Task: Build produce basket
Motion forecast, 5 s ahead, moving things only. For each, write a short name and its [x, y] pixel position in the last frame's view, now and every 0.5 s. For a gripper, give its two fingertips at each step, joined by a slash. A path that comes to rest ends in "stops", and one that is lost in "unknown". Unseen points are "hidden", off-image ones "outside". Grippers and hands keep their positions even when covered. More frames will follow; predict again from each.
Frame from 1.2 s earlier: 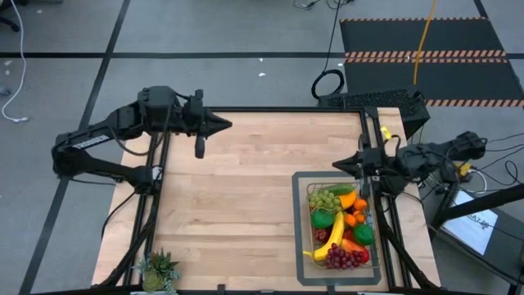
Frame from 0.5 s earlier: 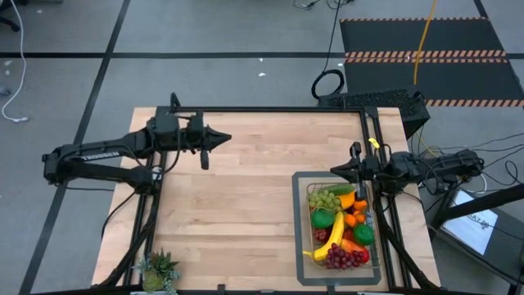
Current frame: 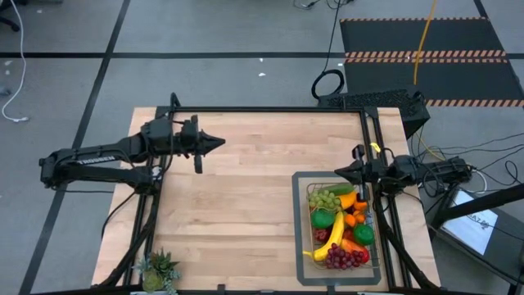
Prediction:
robot's left gripper: [226, 142]/[226, 142] [226, 141]/[226, 141] [225, 141]/[225, 141] [216, 152]/[216, 152] [215, 165]/[215, 165] [213, 173]/[213, 173] [207, 172]/[207, 172] stops
robot's right gripper: [336, 171]/[336, 171] [332, 168]/[332, 168] [328, 172]/[328, 172] [327, 179]/[327, 179] stops

